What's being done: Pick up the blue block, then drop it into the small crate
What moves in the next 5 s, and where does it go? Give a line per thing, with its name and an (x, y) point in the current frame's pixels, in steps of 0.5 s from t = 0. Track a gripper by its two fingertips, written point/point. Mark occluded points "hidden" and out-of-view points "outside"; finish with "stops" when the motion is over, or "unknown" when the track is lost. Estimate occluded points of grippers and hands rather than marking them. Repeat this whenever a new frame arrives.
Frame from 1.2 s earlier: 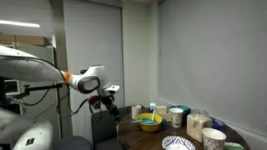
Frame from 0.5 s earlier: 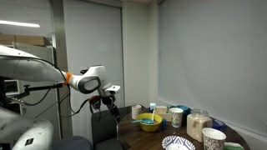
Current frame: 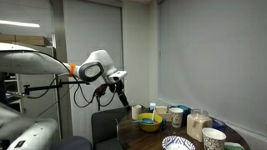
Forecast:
gripper: (130, 110)/(128, 104) (134, 107)/(133, 101) (138, 113)/(137, 106) (164, 118)/(158, 111) (169, 117)/(161, 112) (171, 117)/(164, 111) (175, 117)/(168, 112) (173, 118)/(167, 112) (169, 119)/(163, 113) (167, 121)/(162, 116) (167, 122)/(162, 117)

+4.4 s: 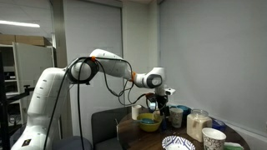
blue block: (164, 124) (164, 124) (164, 124) (164, 124) (164, 124) (166, 117) (166, 104) (167, 100) (165, 102) (162, 105) hidden
gripper: (167, 121)/(162, 116) (167, 122)/(162, 117) (167, 123)/(162, 117) (166, 124)/(163, 119) (165, 124)/(164, 122) (167, 118)/(165, 116) (167, 103)/(165, 102) (168, 98)/(166, 97) (165, 102)/(163, 100) (163, 104)/(160, 102) (165, 103)/(159, 100)

